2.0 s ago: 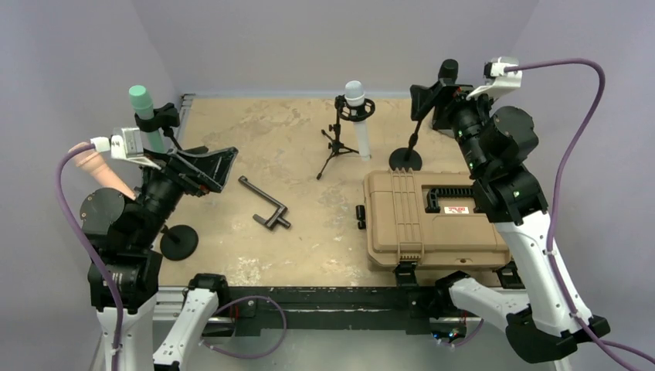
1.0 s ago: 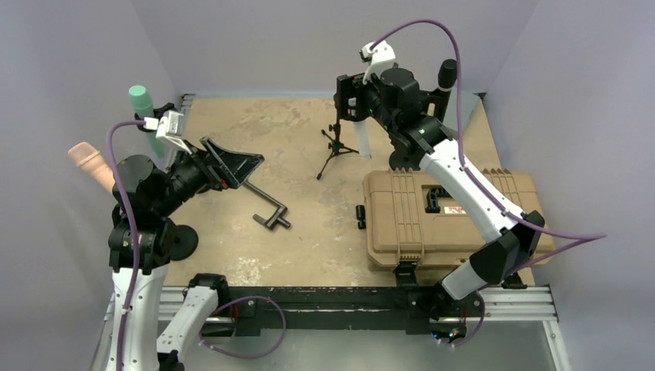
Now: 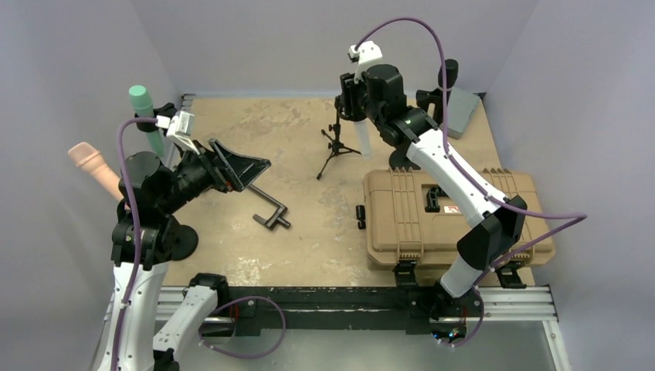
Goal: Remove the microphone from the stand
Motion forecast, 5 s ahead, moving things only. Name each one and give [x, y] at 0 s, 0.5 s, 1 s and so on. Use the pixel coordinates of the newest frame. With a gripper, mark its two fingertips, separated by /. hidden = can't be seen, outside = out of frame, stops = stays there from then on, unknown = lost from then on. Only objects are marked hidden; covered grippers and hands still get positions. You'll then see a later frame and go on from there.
white microphone: [359, 119] [354, 72] [331, 85] [314, 110] [302, 143] [302, 145] [299, 147] [288, 151] [271, 161] [273, 139] [286, 135]
robot's left gripper: [250, 159]/[269, 160] [251, 158]/[269, 159] [253, 157]/[273, 159] [259, 155]/[280, 158] [277, 156]/[299, 162] [289, 157]/[304, 162] [294, 159]/[304, 162] [275, 166]/[286, 168] [268, 179]/[278, 179] [266, 152]/[275, 151] [284, 139]/[293, 138]
robot's right gripper: [345, 95]/[359, 90] [340, 48]/[358, 42] [334, 29]/[352, 21] [306, 103]/[315, 99] [302, 114]/[309, 111] [303, 114]/[310, 111] [304, 116]/[310, 113] [315, 115]/[335, 106] [333, 109]/[361, 100] [349, 105]/[380, 95] [361, 109]/[394, 100]

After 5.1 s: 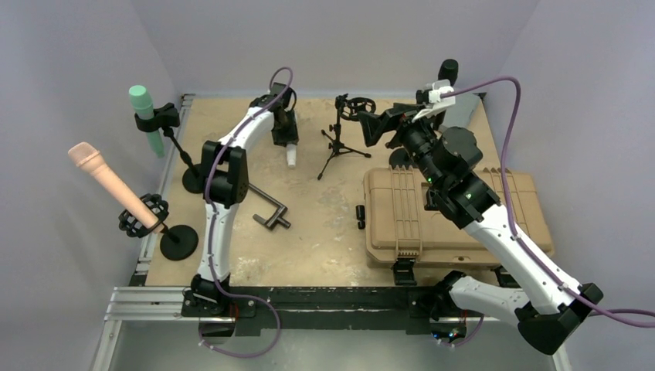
black tripod stand with ring mount: [343, 133] [343, 133] [343, 133] [343, 133] [343, 133] [343, 133] [343, 133] [343, 133] [344, 131] [340, 125] [338, 121]
robot's left gripper: [287, 145]/[295, 143] [287, 149]/[295, 146] [280, 144]/[302, 138] [311, 127]/[321, 113] [314, 127]/[323, 122] [325, 129]/[331, 132] [330, 123]/[333, 126] [333, 127]/[335, 128] [333, 127]/[335, 127] [326, 124]/[328, 121] [326, 127]/[326, 121]
robot's right gripper: [360, 112]/[394, 103] [359, 114]/[393, 105] [357, 117]/[390, 107] [351, 121]/[383, 112] [348, 121]/[381, 111] [347, 123]/[378, 112] [342, 125]/[373, 114] [339, 126]/[370, 114] [339, 126]/[370, 115] [342, 124]/[373, 113] [345, 122]/[377, 111]

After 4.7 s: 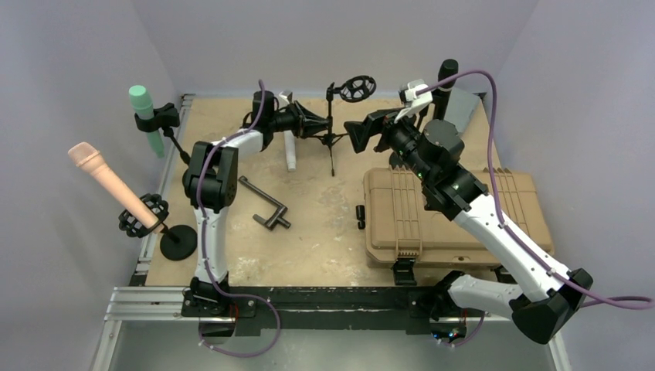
robot's left gripper: [326, 127]/[327, 122] [327, 126]/[326, 121] [307, 139]/[318, 124] [313, 130]/[332, 136] [312, 119]/[323, 123] [322, 120]/[330, 124] [325, 119]/[332, 121] [325, 120]/[333, 123] stops

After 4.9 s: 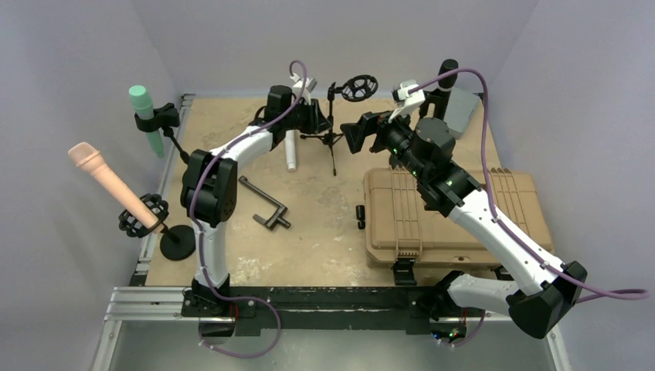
black microphone: [444, 94] [444, 94] [444, 94] [444, 94] [444, 94] [444, 94] [444, 94] [444, 94] [441, 94] [424, 93] [392, 100]
black round-base stand with clip: [412, 137] [412, 137] [412, 137] [412, 137] [412, 137] [412, 137] [412, 137] [412, 137] [412, 137] [399, 136] [377, 144]
robot's left gripper: [326, 124]/[330, 125] [322, 123]/[323, 120] [325, 121]/[324, 115] [323, 139]/[323, 118] [317, 146]/[325, 129] [306, 146]/[323, 145] [288, 146]/[307, 154] [290, 151]/[308, 158] [293, 153]/[311, 159] [294, 154]/[312, 159] [301, 155]/[318, 161]
robot's right gripper: [342, 125]/[373, 114] [342, 125]/[372, 114] [341, 126]/[371, 114] [340, 126]/[371, 115] [342, 125]/[373, 114] [366, 121]/[402, 115] [434, 76]/[474, 84] [429, 75]/[466, 77] [436, 77]/[456, 77] [419, 80]/[435, 77] [386, 87]/[401, 82]

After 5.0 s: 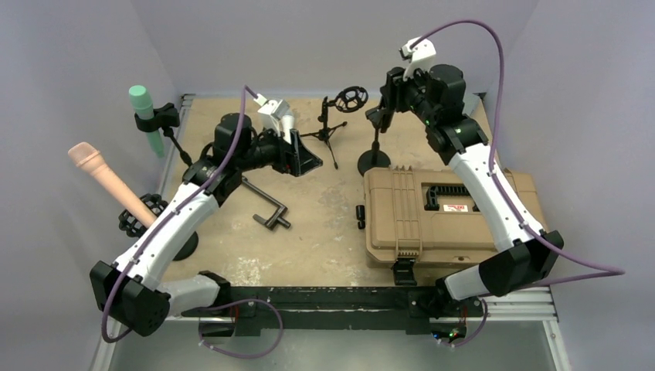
black microphone: [390, 100] [389, 100] [389, 100] [390, 101] [411, 96] [440, 85] [393, 96] [322, 133] [284, 163] [285, 164] [281, 156]
robot's left gripper: [304, 154]/[321, 161] [344, 125]/[363, 136] [367, 111]/[384, 125] [373, 113]/[381, 119] [374, 115]/[381, 120] [370, 112]/[392, 127] [342, 115]/[366, 132] [293, 152]/[316, 169] [273, 173]/[290, 180] [283, 173]/[293, 177] [276, 171]/[285, 171]
robot's right gripper: [383, 88]/[398, 82] [382, 88]/[397, 83] [383, 89]/[398, 83] [383, 90]/[398, 85] [400, 85]/[417, 83] [442, 70]/[461, 71] [412, 65]/[429, 59] [299, 140]/[307, 132] [277, 151]/[283, 144] [281, 151]/[291, 142] [333, 115]/[358, 106]

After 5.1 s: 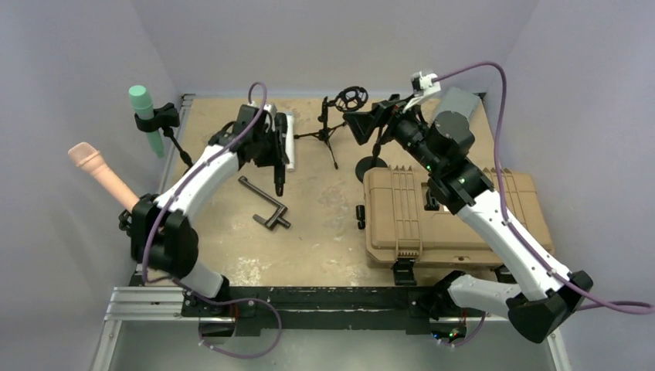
robot's left gripper: [277, 163]/[286, 162] [271, 154]/[279, 152] [276, 157]/[283, 155] [276, 158]/[288, 154] [276, 147]/[289, 142] [310, 133]/[325, 131] stops
robot's right gripper: [344, 114]/[372, 104] [362, 120]/[392, 108] [357, 121]/[385, 110] [356, 122]/[388, 114] [377, 106]/[406, 105] [390, 97]/[405, 98] [387, 103]/[396, 106] [388, 104]/[397, 106] [392, 104]/[401, 105] [387, 110]/[397, 111] [383, 123]/[393, 124]

